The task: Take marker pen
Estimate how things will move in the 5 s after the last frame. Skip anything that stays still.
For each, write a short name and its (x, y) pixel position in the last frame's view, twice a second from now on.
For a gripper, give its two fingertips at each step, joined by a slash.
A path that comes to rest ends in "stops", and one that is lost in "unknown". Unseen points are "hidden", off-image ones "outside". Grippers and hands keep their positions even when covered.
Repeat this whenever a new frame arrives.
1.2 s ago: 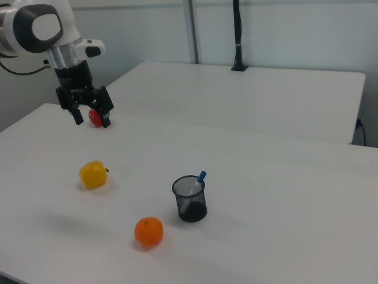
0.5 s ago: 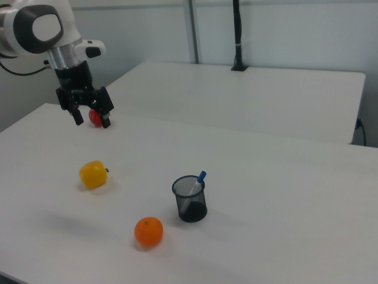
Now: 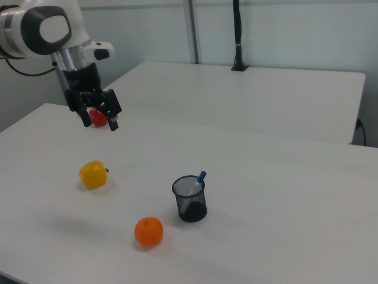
white marker pen with blue cap: (193, 193) (193, 193) (193, 193) (193, 193) (193, 193) (193, 193) (193, 193) (193, 192) (193, 180) (193, 163) (176, 155)
gripper: (115, 129)/(91, 126) (136, 137)/(112, 132) (167, 143)/(145, 137) (192, 152)/(173, 142) (211, 169)/(195, 158) (212, 176)/(203, 170) (211, 175)/(205, 171) (208, 177)/(202, 173) (206, 176)/(203, 173) (205, 156)/(202, 154) (198, 126)/(195, 123)

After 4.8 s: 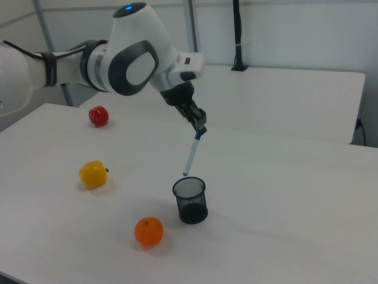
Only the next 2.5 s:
white marker pen with blue cap: (193, 153) (152, 158) (113, 164) (113, 173) (112, 182) (112, 189)
gripper: (204, 133)/(201, 130) (170, 127)/(167, 126) (124, 142)/(119, 141) (114, 163)/(110, 163) (119, 165)/(107, 162) (123, 159)/(102, 155)

